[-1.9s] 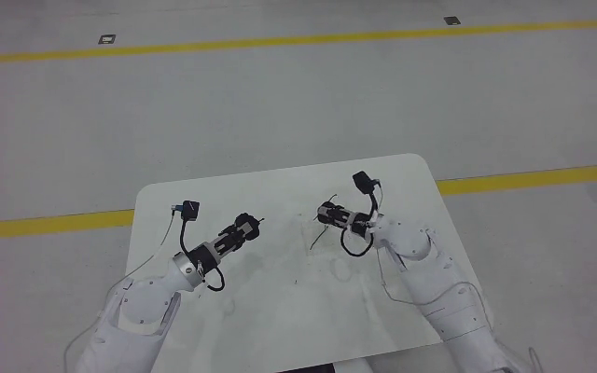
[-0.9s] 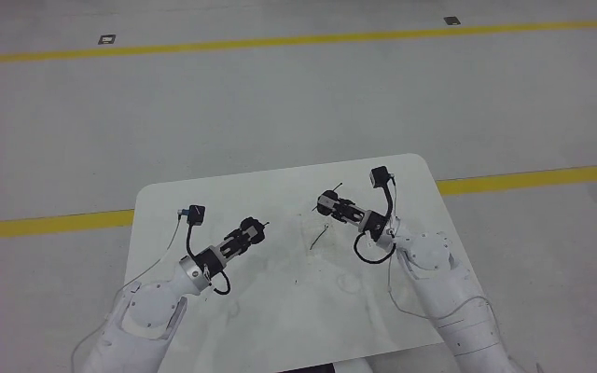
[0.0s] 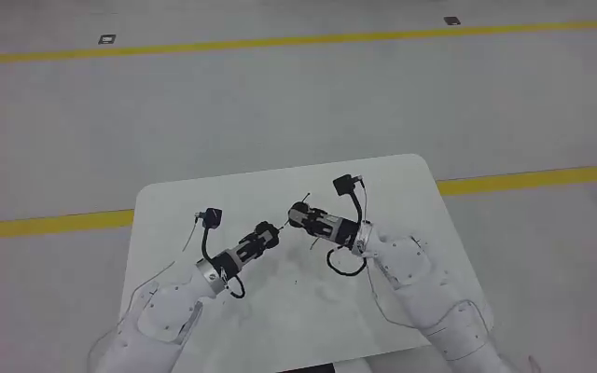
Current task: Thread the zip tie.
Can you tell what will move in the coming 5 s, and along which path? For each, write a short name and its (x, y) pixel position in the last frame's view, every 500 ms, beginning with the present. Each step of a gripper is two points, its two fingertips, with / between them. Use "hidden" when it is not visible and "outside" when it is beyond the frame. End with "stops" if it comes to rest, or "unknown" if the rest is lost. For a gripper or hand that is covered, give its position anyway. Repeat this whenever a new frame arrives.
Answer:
black zip tie: (297, 209) (295, 210) (295, 206) (293, 209) (289, 212) stops

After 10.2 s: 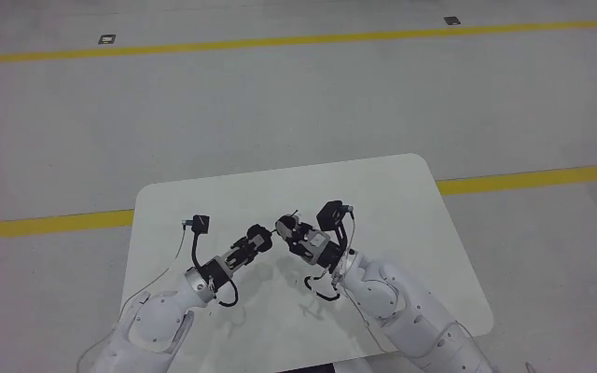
black zip tie: (282, 224) (283, 227) (282, 226) (286, 223) (285, 226) (281, 228) (276, 224) (276, 214) (267, 200) (266, 198) (260, 195)
black zip tie: (260, 240) (260, 239) (259, 238) (259, 239) (260, 240) (260, 239) (259, 237) (260, 234) (257, 226) stops
left gripper: (270, 231)/(271, 234) (270, 230)/(271, 233) (268, 230)/(270, 232) (268, 231)/(270, 233) (269, 231)/(271, 234) (269, 231)/(271, 233) (268, 228)/(270, 230) (269, 224)/(271, 227) (264, 216)/(267, 217) stops
right gripper: (275, 223)/(278, 220) (276, 224)/(279, 220) (273, 226)/(288, 212) (282, 221)/(287, 216) (280, 223)/(284, 220) (279, 228)/(287, 220) (285, 239)/(312, 211) (293, 245)/(329, 207) (289, 239)/(326, 197) (279, 232)/(313, 190) (277, 226)/(304, 193)

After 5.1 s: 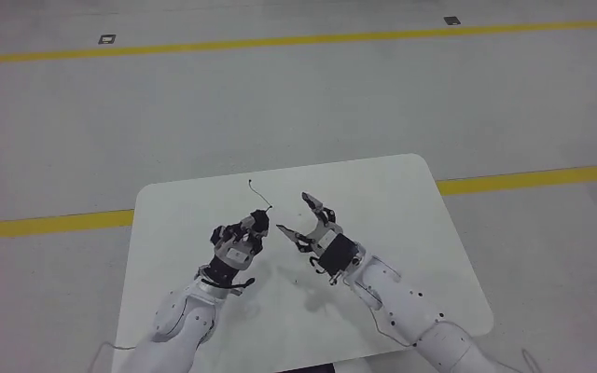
black zip tie: (259, 195) (263, 200) (263, 202) (260, 207) (267, 205) (271, 208) (273, 211) stops
right gripper: (276, 225)/(302, 193) (272, 217)/(284, 202) (271, 218)/(279, 207) (275, 215)/(276, 214) (277, 217)/(278, 215) (278, 220)/(280, 219) (280, 223)/(282, 222) (284, 229)/(285, 227) (282, 234)/(290, 226) (274, 236)/(298, 209) (279, 226)/(289, 214)

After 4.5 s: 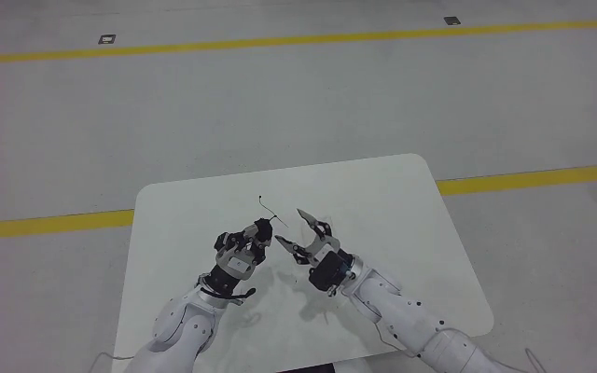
black zip tie: (272, 214) (272, 214) (274, 214) (276, 217) (279, 221) (282, 227) (284, 233) (285, 233) (289, 226) (291, 218) (285, 215)
right gripper: (274, 236)/(298, 209) (279, 226)/(289, 214) (282, 220)/(284, 217) (282, 221)/(284, 220) (282, 224)/(284, 223) (282, 229)/(284, 227) (282, 232)/(283, 231) (282, 231)/(284, 231) (296, 232)/(315, 213) (314, 232)/(351, 195) (341, 224)/(378, 193)

